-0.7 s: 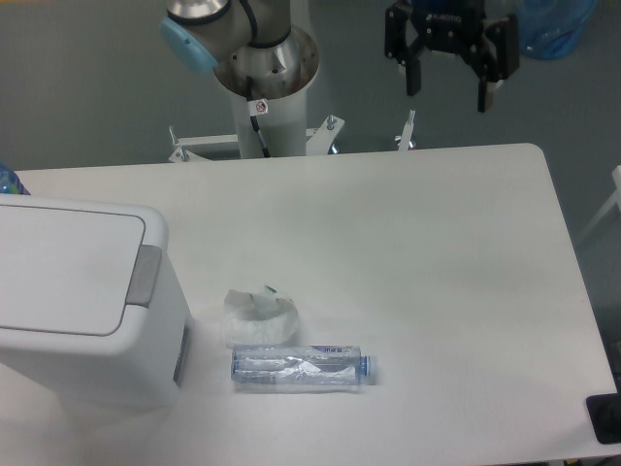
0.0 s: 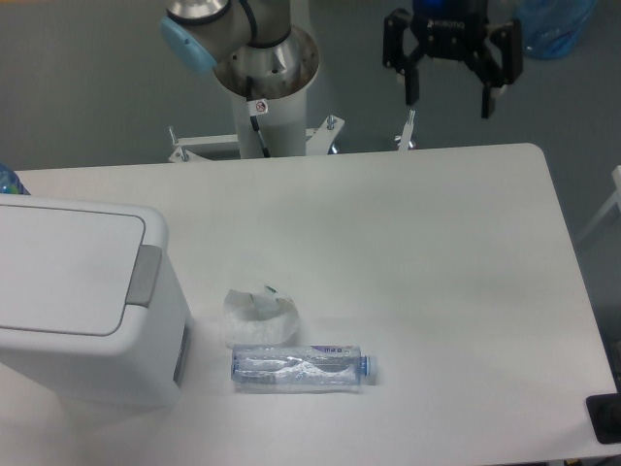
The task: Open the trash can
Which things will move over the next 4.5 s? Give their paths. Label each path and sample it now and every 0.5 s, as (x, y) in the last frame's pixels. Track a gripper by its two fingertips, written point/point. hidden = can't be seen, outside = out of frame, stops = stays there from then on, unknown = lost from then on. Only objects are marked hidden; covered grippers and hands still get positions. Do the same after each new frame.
gripper: (482, 112)/(413, 98) (458, 152)/(381, 147) (351, 219)/(274, 217) (288, 246)/(211, 244) (248, 284)/(169, 276) (230, 293)/(153, 283) (223, 295)/(146, 285) (223, 297)/(146, 287) stops

